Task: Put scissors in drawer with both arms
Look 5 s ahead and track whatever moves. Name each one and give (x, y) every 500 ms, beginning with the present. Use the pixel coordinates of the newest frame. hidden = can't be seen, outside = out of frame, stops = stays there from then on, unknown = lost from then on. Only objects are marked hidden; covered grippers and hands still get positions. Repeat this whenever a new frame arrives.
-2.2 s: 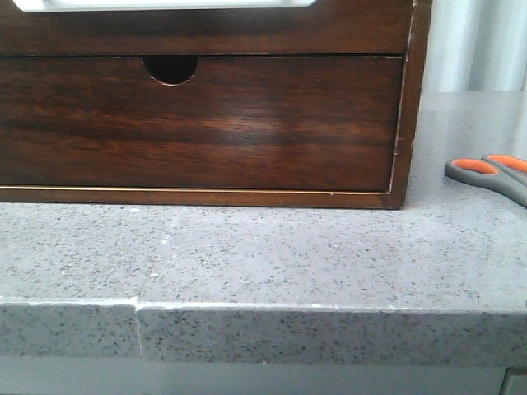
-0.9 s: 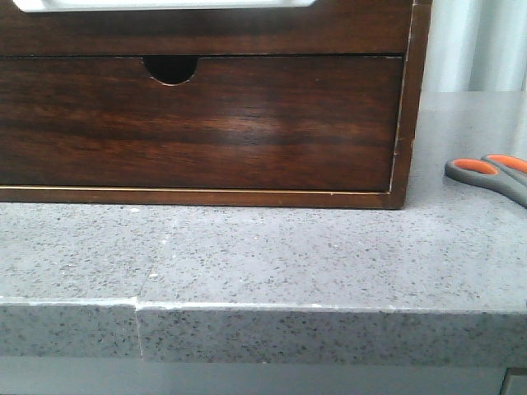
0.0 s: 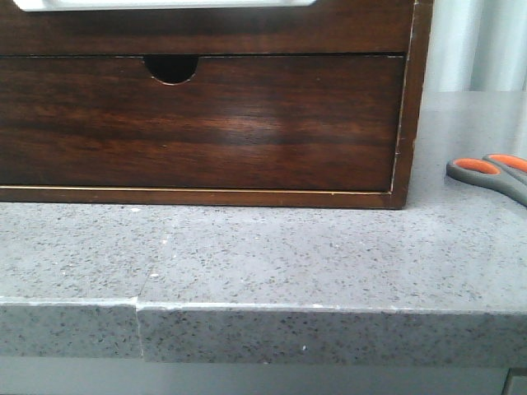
wooden drawer with white handle: (204, 26) (204, 26) (204, 26) (204, 26) (206, 27) (209, 27) (213, 27) (222, 29) (232, 36) stops

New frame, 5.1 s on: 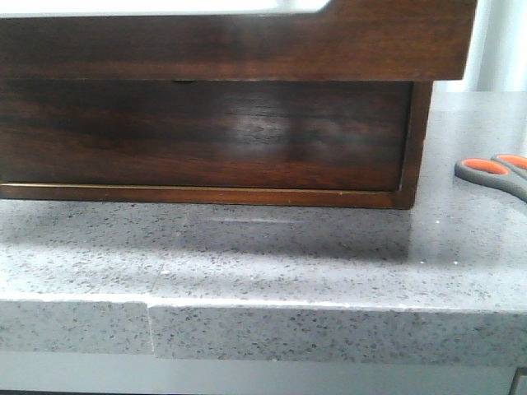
grey and orange scissors: (506, 177) (505, 177) (504, 177) (507, 174) (511, 107) hidden hidden hidden hidden hidden hidden

